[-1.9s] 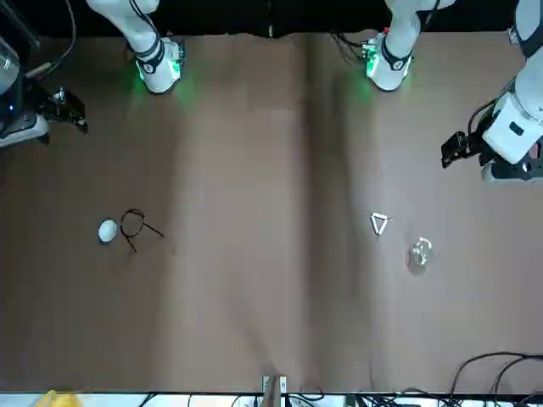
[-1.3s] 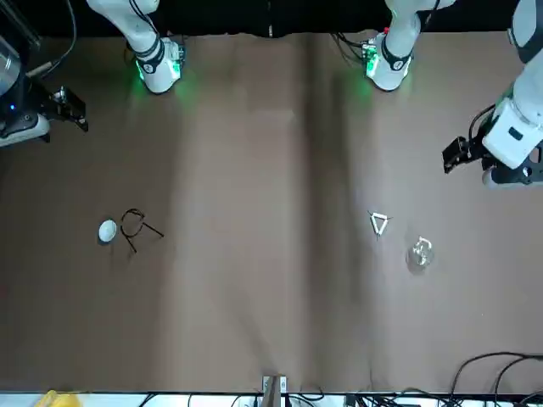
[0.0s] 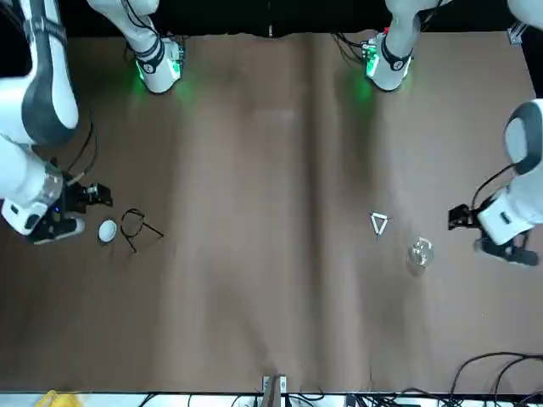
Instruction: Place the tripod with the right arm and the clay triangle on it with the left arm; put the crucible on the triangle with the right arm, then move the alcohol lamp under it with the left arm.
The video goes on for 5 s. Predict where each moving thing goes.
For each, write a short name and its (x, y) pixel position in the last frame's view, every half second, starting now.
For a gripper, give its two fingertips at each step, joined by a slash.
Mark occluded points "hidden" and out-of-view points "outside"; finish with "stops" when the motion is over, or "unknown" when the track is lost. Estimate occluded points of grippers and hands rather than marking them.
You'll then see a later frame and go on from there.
black wire tripod: (138, 228) (138, 228) (138, 228) (138, 228) (138, 228) (138, 228) (139, 229) (141, 231) (162, 225) (192, 217) (232, 210)
left gripper: (111, 204)/(83, 211) (118, 222)/(93, 226) (118, 228)/(95, 232) (120, 228)/(98, 235) (128, 227)/(108, 238) (130, 230)/(114, 238) (129, 230)/(120, 236) (130, 230)/(124, 233) (155, 220)/(149, 223) (190, 209)/(184, 213) (232, 201)/(226, 204)
right gripper: (450, 228)/(478, 231) (392, 223)/(412, 236) (377, 221)/(393, 236) (373, 220)/(387, 234) (374, 218)/(386, 230) (375, 217)/(384, 228) (375, 217)/(383, 225) stops

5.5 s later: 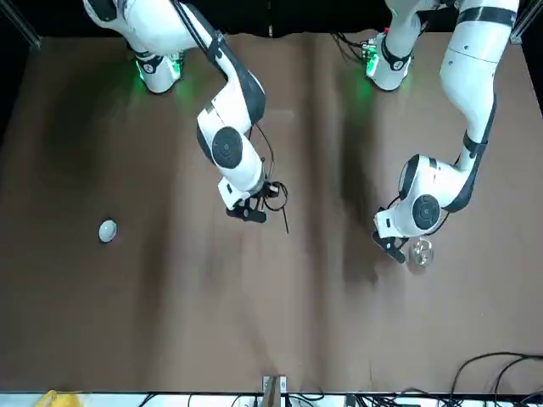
black wire tripod: (274, 203) (289, 209) (296, 209) stops
white clay triangle: hidden hidden hidden hidden (380, 226) (382, 223) (362, 213) (327, 199) (301, 205) (292, 206) (288, 207)
left gripper: (277, 192)/(271, 195) (292, 199)/(286, 201) (300, 198)/(294, 200) (301, 199)/(294, 201) (304, 200)/(289, 202) (302, 202)/(279, 201) (254, 203)/(226, 203) (183, 201)/(148, 205) (140, 204)/(103, 209) (109, 184)/(81, 190) (92, 154)/(63, 161)
right gripper: (377, 217)/(381, 222) (377, 217)/(381, 222) (377, 217)/(381, 222) (377, 217)/(381, 222) (377, 219)/(381, 223) (377, 214)/(381, 218) (354, 205)/(359, 209) (316, 192)/(322, 195) (290, 197)/(295, 200) (281, 196)/(286, 199) (278, 196)/(283, 200)

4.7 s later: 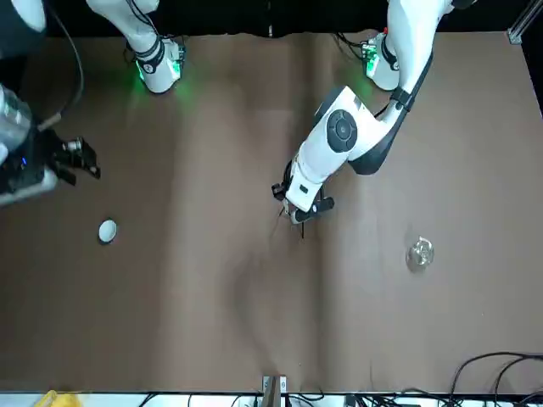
left gripper: (98, 177)/(73, 184) (94, 152)/(62, 160) (92, 150)/(54, 159) (86, 152)/(47, 160) (83, 155)/(44, 164) (81, 157)/(42, 165) (82, 158)/(43, 165) (86, 159)/(47, 167) (92, 161)/(53, 170) (102, 195)/(69, 201) (95, 219)/(68, 221)
right gripper: (277, 196)/(283, 199) (278, 196)/(283, 199) (280, 197)/(285, 200) (284, 198)/(289, 202) (288, 198)/(292, 202) (291, 198)/(295, 202) (291, 197)/(299, 203) (306, 206)/(319, 211) (337, 226)/(358, 227) (381, 237)/(405, 239) (418, 238)/(442, 245)

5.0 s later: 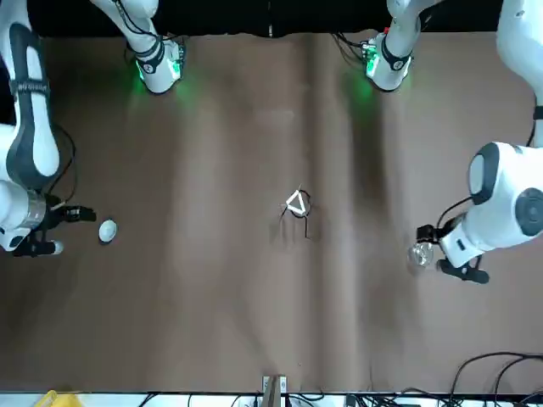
white crucible: (107, 231) (107, 231) (107, 231) (107, 231) (107, 231) (110, 230) (126, 227) (169, 213) (218, 193) (273, 180) (294, 190)
glass alcohol lamp: (420, 253) (420, 253) (420, 253) (420, 253) (420, 253) (420, 253) (418, 253) (409, 254) (396, 252) (363, 232) (335, 221)
left gripper: (95, 219)/(68, 221) (94, 215)/(72, 221) (97, 219)/(80, 225) (101, 224)/(89, 230) (104, 227)/(97, 231) (106, 229)/(101, 233) (121, 228)/(117, 232) (163, 213)/(159, 217) (214, 190)/(210, 195) (271, 174)/(267, 180) (292, 183)/(288, 188)
right gripper: (418, 238)/(442, 245) (446, 236)/(467, 254) (449, 238)/(465, 263) (445, 240)/(457, 272) (436, 240)/(445, 273) (425, 238)/(433, 270) (413, 239)/(420, 270) (402, 242)/(408, 272) (390, 239)/(396, 270) (359, 217)/(357, 247) (332, 207)/(330, 236)

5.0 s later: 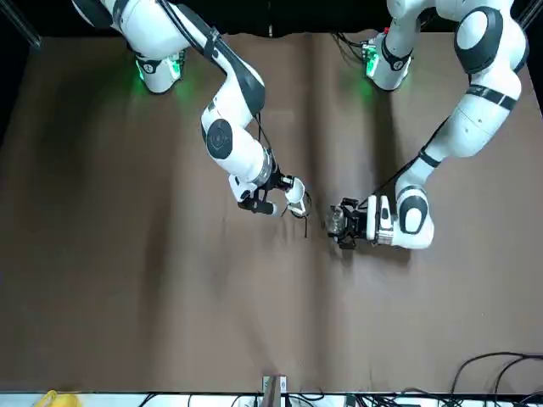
white crucible: (294, 190) (296, 196) (297, 199) stops
glass alcohol lamp: (335, 221) (324, 221) (319, 220) (318, 220) (316, 220) (315, 220) (314, 220) (313, 220) (310, 218) (304, 216) (300, 215)
left gripper: (292, 183)/(288, 188) (294, 189)/(290, 194) (294, 192)/(290, 197) (294, 193)/(290, 198) (296, 194)/(290, 200) (298, 195)/(287, 202) (282, 201)/(263, 201) (231, 203)/(205, 203) (174, 196)/(145, 201) (147, 183)/(115, 191) (130, 168)/(95, 176)
right gripper: (332, 207)/(330, 236) (321, 207)/(319, 236) (315, 206)/(314, 235) (313, 205)/(311, 235) (312, 205)/(311, 236) (318, 206)/(318, 238) (327, 209)/(328, 240) (330, 212)/(330, 238) (321, 210)/(321, 230) (314, 209)/(315, 227) (312, 206)/(312, 230)

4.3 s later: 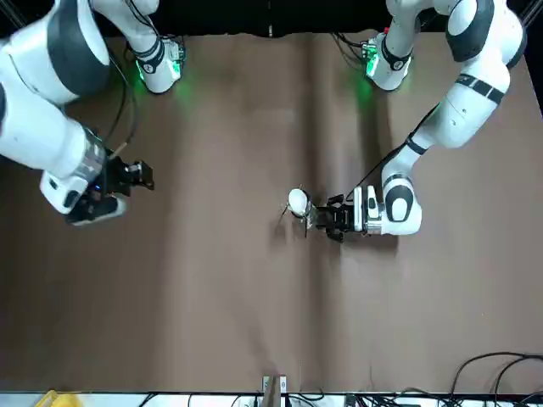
glass alcohol lamp: (305, 216) (301, 216) (297, 215) stops
left gripper: (153, 188)/(121, 196) (136, 173)/(102, 181) (118, 158)/(82, 165) (106, 148)/(68, 155) (106, 146)/(68, 153) (112, 144)/(74, 152) (109, 145)/(71, 153) (105, 143)/(67, 151) (77, 142)/(40, 149) (78, 138)/(42, 145) (79, 137)/(43, 144)
right gripper: (315, 209)/(316, 226) (313, 207)/(313, 229) (310, 205)/(311, 231) (318, 209)/(319, 240) (345, 222)/(346, 256) (369, 226)/(373, 264) (389, 220)/(403, 259) (413, 202)/(436, 226) (413, 186)/(442, 201) (414, 176)/(449, 181) (426, 172)/(462, 175)

